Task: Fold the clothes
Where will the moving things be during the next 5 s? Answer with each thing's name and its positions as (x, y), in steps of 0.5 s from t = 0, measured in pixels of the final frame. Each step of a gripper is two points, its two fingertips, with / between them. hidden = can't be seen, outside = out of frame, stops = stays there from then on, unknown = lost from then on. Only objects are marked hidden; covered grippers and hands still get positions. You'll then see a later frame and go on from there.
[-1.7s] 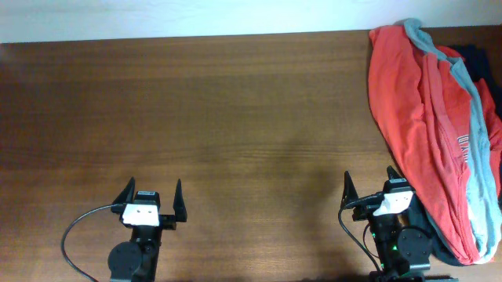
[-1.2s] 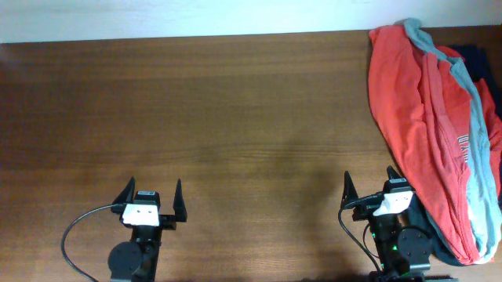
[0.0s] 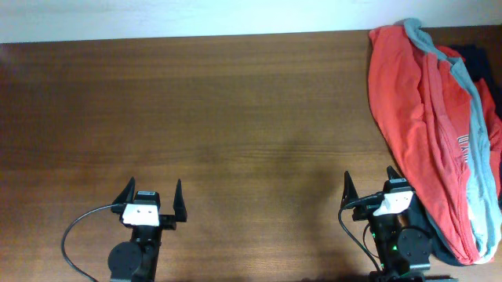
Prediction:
red soccer T-shirt: (425, 133) (425, 133) (425, 133) (425, 133) (425, 133) (425, 133) (424, 133) (413, 123) (377, 116) (350, 119) (340, 120)
robot's left gripper: (134, 178)/(177, 180) (125, 171)/(171, 172) (130, 139)/(175, 142) (145, 133)/(187, 138) (146, 132)/(187, 137) (146, 132)/(187, 137) (146, 131)/(187, 137) (145, 129)/(187, 134) (146, 129)/(187, 134) (149, 129)/(191, 135) (188, 152)/(220, 146)
robot's right gripper: (347, 173)/(388, 168) (353, 172)/(395, 167) (358, 159)/(402, 157) (424, 101)/(463, 111) (436, 118)/(461, 127) (439, 121)/(454, 126) (444, 127)/(444, 127) (426, 90)/(427, 90) (267, 118)/(268, 118) (238, 126)/(261, 110) (330, 102)/(366, 94)

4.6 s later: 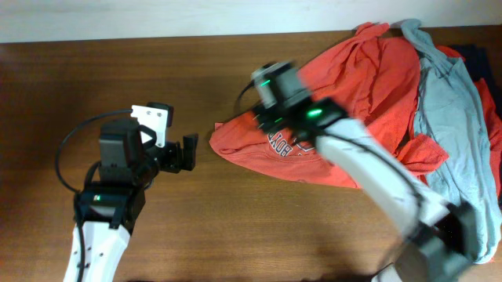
red soccer T-shirt: (346, 120) (338, 121) (337, 119) (331, 113) (235, 96) (231, 96) (231, 96) (231, 97) (219, 102) (202, 107) (202, 107)
robot's left gripper: (154, 129)/(194, 135) (197, 156)/(227, 148) (221, 146)/(237, 140) (205, 119)/(205, 119) (124, 104)/(149, 85) (205, 137)/(235, 128) (215, 155)/(240, 147) (226, 152)/(227, 152) (175, 159)/(175, 159) (132, 158)/(132, 158) (132, 157)/(132, 157)
robot's right gripper: (260, 111)/(288, 96) (332, 103)/(367, 95) (335, 108)/(366, 100) (340, 114)/(364, 109) (340, 117)/(365, 112) (341, 119)/(365, 114) (341, 121)/(366, 116) (341, 122)/(366, 116) (341, 121)/(365, 117) (313, 111)/(335, 108) (315, 121)/(334, 119)

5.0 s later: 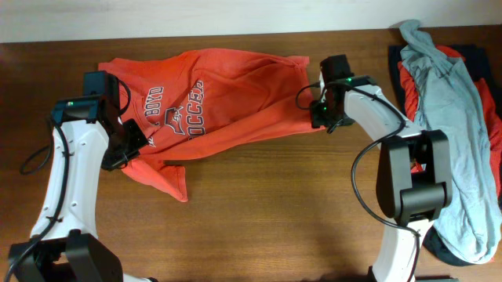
red soccer T-shirt: (202, 107) (202, 107) (205, 108) (228, 110) (261, 154) (242, 146) (217, 43) (228, 83) (238, 114) (238, 115) (234, 114)
robot's left gripper: (132, 157)/(132, 157) (132, 157)/(132, 157) (130, 148)/(130, 148) (98, 108)/(98, 108) (39, 105)/(39, 105) (79, 43)/(79, 43) outside (117, 91)/(117, 91) (152, 163)/(152, 163) (151, 170)/(151, 170) (144, 148)/(144, 148)
robot's right gripper: (315, 121)/(334, 119) (310, 127)/(322, 127) (330, 122)/(330, 122) (414, 68)/(415, 68) (497, 73)/(498, 74) (409, 47)/(410, 47) (420, 0)/(420, 0) (393, 90)/(393, 90) (374, 153)/(374, 153) (375, 154)/(375, 154) (375, 130)/(376, 130)

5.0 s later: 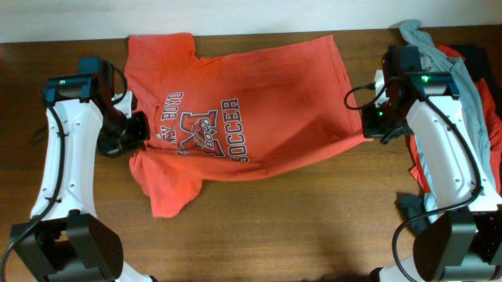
red soccer T-shirt: (234, 114) (235, 105) (235, 104) (233, 107) (229, 126) (231, 128) stops
robot's left gripper: (144, 148)/(144, 148) (142, 118)/(142, 118) (144, 126)/(144, 126) (135, 139)/(135, 139) (118, 168)/(118, 168) (108, 169)/(108, 169) (113, 158)/(113, 158) (119, 148)/(119, 148) (129, 150)/(129, 150) (115, 150)/(143, 137) (117, 151)/(150, 136)
robot's right gripper: (375, 130)/(376, 130) (367, 108)/(367, 108) (362, 108)/(362, 108) (385, 120)/(386, 120) (397, 151)/(397, 151) (403, 153)/(404, 153) (380, 148)/(380, 148) (373, 145)/(373, 145) (366, 139)/(367, 139) (357, 131)/(374, 132) (344, 121)/(365, 119)

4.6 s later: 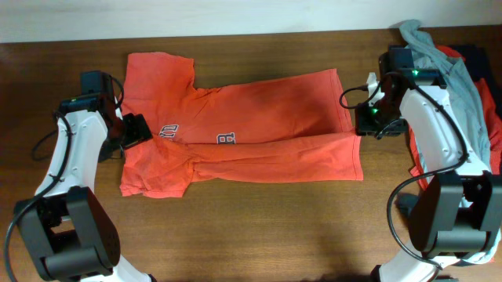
robot's left gripper: (113, 153)/(146, 138) (116, 150)/(149, 135) (116, 150)/(150, 135) (117, 151)/(150, 135) (117, 152)/(150, 136) (117, 152)/(150, 136) (117, 152)/(150, 136) (117, 152)/(150, 136) (117, 152)/(152, 136) (130, 148)/(148, 140) (133, 150)/(133, 150)
robot's right gripper: (356, 131)/(374, 132) (340, 121)/(361, 119) (341, 121)/(360, 120) (338, 123)/(352, 123) (345, 129)/(345, 129) (337, 132)/(339, 132) (333, 131)/(333, 131) (336, 118)/(364, 117) (333, 113)/(363, 111) (333, 115)/(363, 113) (348, 109)/(382, 111)

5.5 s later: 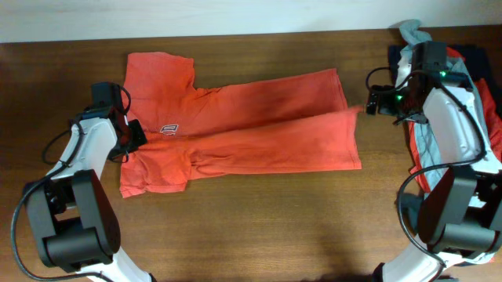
robot's left gripper: (131, 147)/(131, 147) (128, 149)/(132, 148) (110, 143)/(129, 136) (145, 185)/(159, 180) (155, 164)/(155, 164) (142, 129)/(150, 126) (143, 132)/(152, 130) (183, 135)/(183, 135) (190, 158)/(190, 158) (185, 155)/(191, 152) (157, 121)/(175, 120)
robot's right gripper: (369, 107)/(405, 113) (378, 107)/(414, 115) (385, 115)/(425, 124) (383, 119)/(422, 128) (383, 118)/(422, 127) (382, 120)/(421, 129) (382, 119)/(421, 128) (382, 119)/(421, 128) (381, 120)/(420, 129) (381, 121)/(420, 130) (365, 116)/(403, 120)

